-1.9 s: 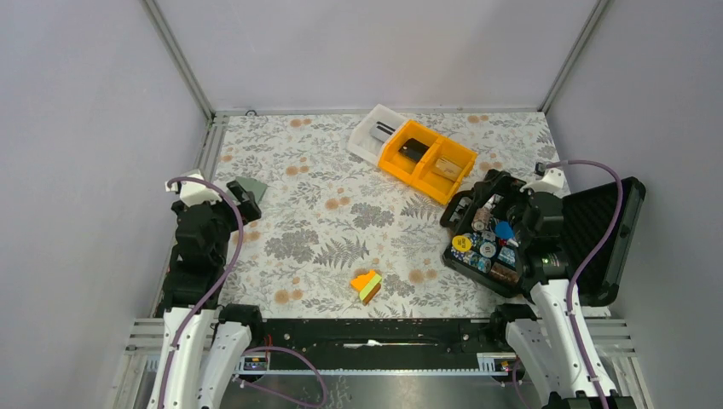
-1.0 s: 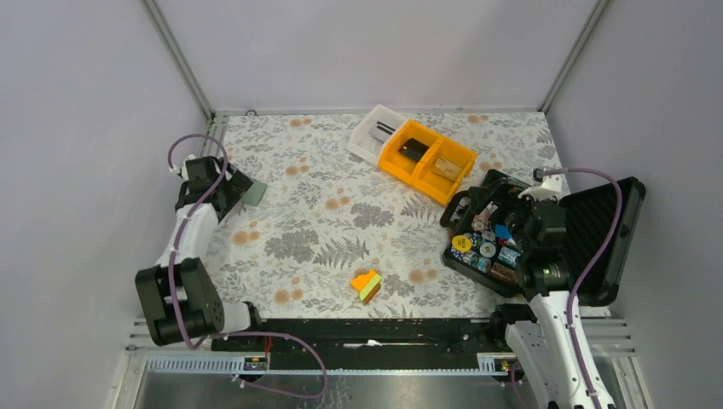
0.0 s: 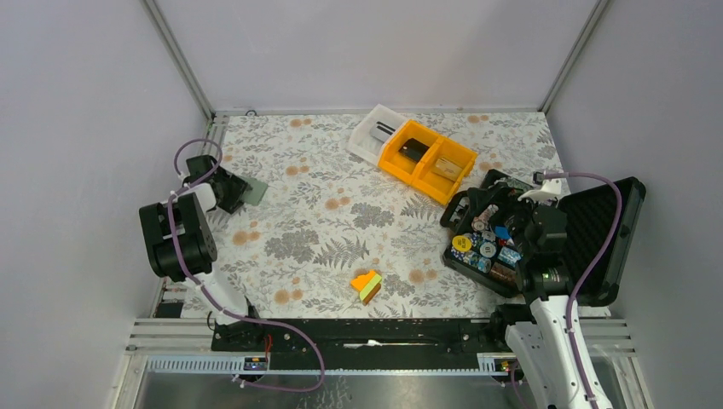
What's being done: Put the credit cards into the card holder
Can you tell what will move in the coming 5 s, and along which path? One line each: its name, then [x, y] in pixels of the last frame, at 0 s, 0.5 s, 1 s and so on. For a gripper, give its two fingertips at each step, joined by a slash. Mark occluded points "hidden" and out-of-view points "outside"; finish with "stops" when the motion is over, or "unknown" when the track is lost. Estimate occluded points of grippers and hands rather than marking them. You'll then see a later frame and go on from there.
green card holder: [250, 190] [255, 186] [274, 153] [330, 181] [367, 201] [371, 206] [376, 210] [380, 216] [363, 229] [345, 235] [335, 220]
robot's left gripper: [242, 201]/[249, 188] [247, 193]/[247, 192] [267, 159]/[267, 159] [334, 188]/[335, 188] [354, 203]/[355, 203] [357, 207]/[358, 207] [346, 205]/[365, 212] [326, 217]/[339, 199] [334, 245]/[337, 216] [339, 242]/[338, 222] [332, 218]/[332, 217]
robot's right gripper: [470, 188]/[497, 194] [470, 189]/[498, 194] [461, 192]/[487, 196] [416, 196]/[431, 195] [375, 202]/[386, 199] [379, 191]/[389, 188] [389, 193]/[389, 193] [399, 201]/[399, 201] [364, 220]/[364, 220] [347, 231]/[347, 231] [357, 244]/[367, 219]

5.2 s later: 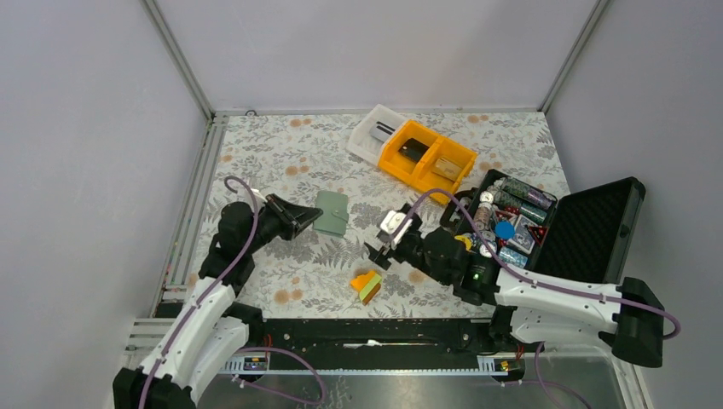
green card holder: [331, 212] [339, 219] [355, 234] [361, 242] [360, 226] [358, 210] [360, 219] [360, 222] [360, 224] [358, 227] [354, 229]
robot's left gripper: [320, 211]/[320, 210] [329, 220]/[329, 220] [347, 232]/[347, 233] [354, 238]/[357, 242] [358, 237]/[359, 238] [355, 210]/[356, 211] [358, 219]/[359, 220] [356, 221]/[357, 221] [360, 222]/[360, 223] [360, 229]/[360, 230] [354, 229]/[354, 230]
robot's right gripper: [365, 241]/[385, 213] [377, 223]/[393, 213] [367, 228]/[371, 223] [368, 230]/[368, 230] [368, 229]/[372, 221] [380, 226]/[386, 215] [373, 226]/[377, 219] [379, 228]/[383, 220] [370, 231]/[373, 224] [366, 236]/[366, 235] [359, 239]/[359, 239]

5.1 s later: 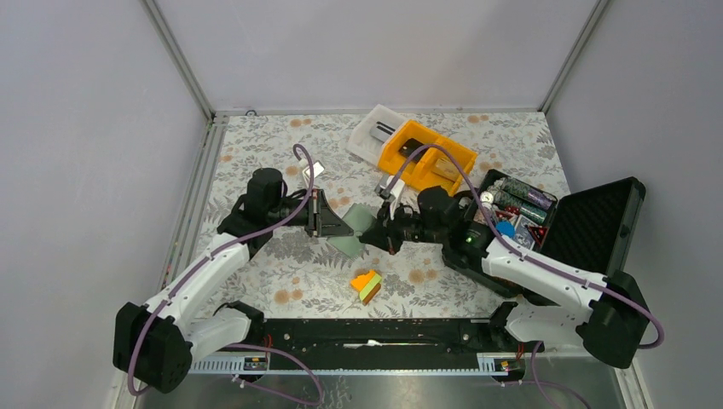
green card holder: [352, 229] [349, 232] [349, 234] [346, 226] [339, 217] [339, 227] [344, 231] [349, 234] [351, 236] stops
robot's left gripper: [353, 229]/[354, 230] [350, 230]/[351, 230] [349, 235]/[350, 234] [346, 231]/[347, 230] [339, 219]/[340, 219] [335, 223]/[336, 223] [336, 224]/[338, 224] [328, 231]/[343, 228] [322, 232]/[345, 226] [329, 227]/[354, 225] [333, 231]/[352, 230]
robot's right gripper: [359, 239]/[359, 239] [356, 241]/[356, 241] [355, 247]/[355, 247] [345, 266]/[351, 250] [360, 227]/[376, 216] [353, 236]/[365, 232] [356, 234]/[360, 233] [365, 230]/[365, 230] [359, 243]/[359, 243] [359, 237]/[359, 237] [363, 241]/[363, 241]

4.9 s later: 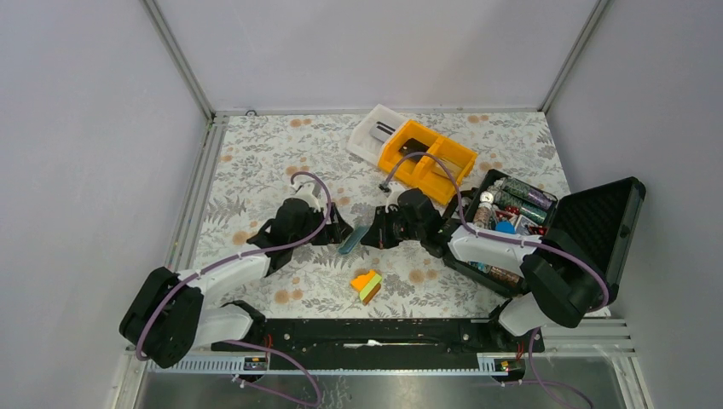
green card holder: [354, 238] [355, 239] [356, 240] [353, 238] [352, 237] [348, 241] [343, 245] stops
robot's left gripper: [332, 230]/[352, 228] [336, 233]/[356, 233] [337, 234]/[357, 235] [336, 231]/[349, 232] [332, 231]/[337, 232] [330, 243]/[331, 243] [323, 247]/[324, 246] [312, 253]/[323, 249] [315, 232]/[332, 228] [329, 233]/[339, 231] [329, 250]/[334, 249]
robot's right gripper: [362, 241]/[362, 241] [364, 241]/[364, 241] [366, 242]/[366, 242] [369, 242]/[369, 242] [373, 243]/[373, 243] [370, 240]/[382, 237] [360, 224]/[369, 223] [350, 254]/[358, 252] [347, 254]/[354, 252] [324, 237]/[330, 235] [325, 243]/[331, 241]

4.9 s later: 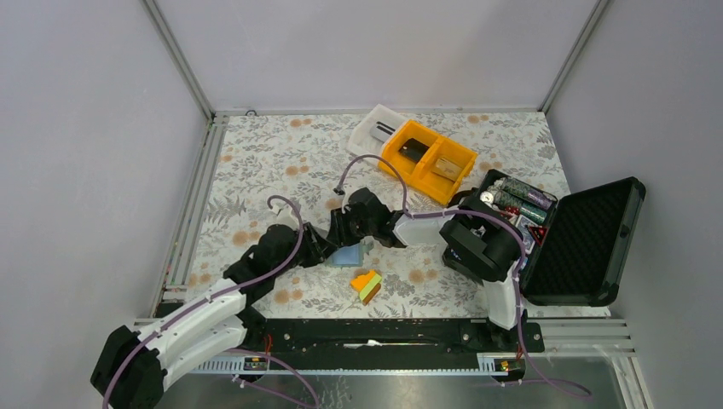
robot's right gripper: [325, 243]/[331, 241] [325, 242]/[332, 240] [334, 248]/[342, 246] [343, 246]/[354, 242] [365, 263]/[377, 259] [363, 270]/[372, 267] [363, 268]/[367, 267] [367, 259]/[367, 259] [370, 239]/[370, 239] [366, 229]/[376, 224] [386, 181]/[403, 175]

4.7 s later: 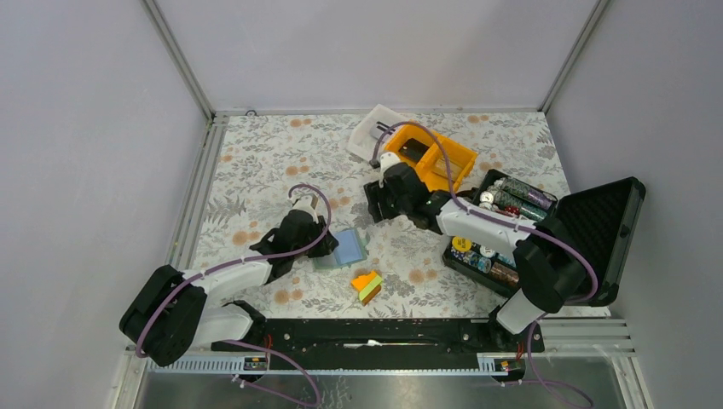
robot's right gripper: [370, 210]/[386, 202] [394, 162]/[409, 155] [401, 156]/[411, 147] [406, 162]/[417, 152] [407, 158]/[415, 150] [410, 155]/[414, 151] [412, 151]/[414, 149] [420, 141]/[420, 141] [421, 137]/[421, 137] [423, 136]/[423, 136] [418, 141]/[418, 141]

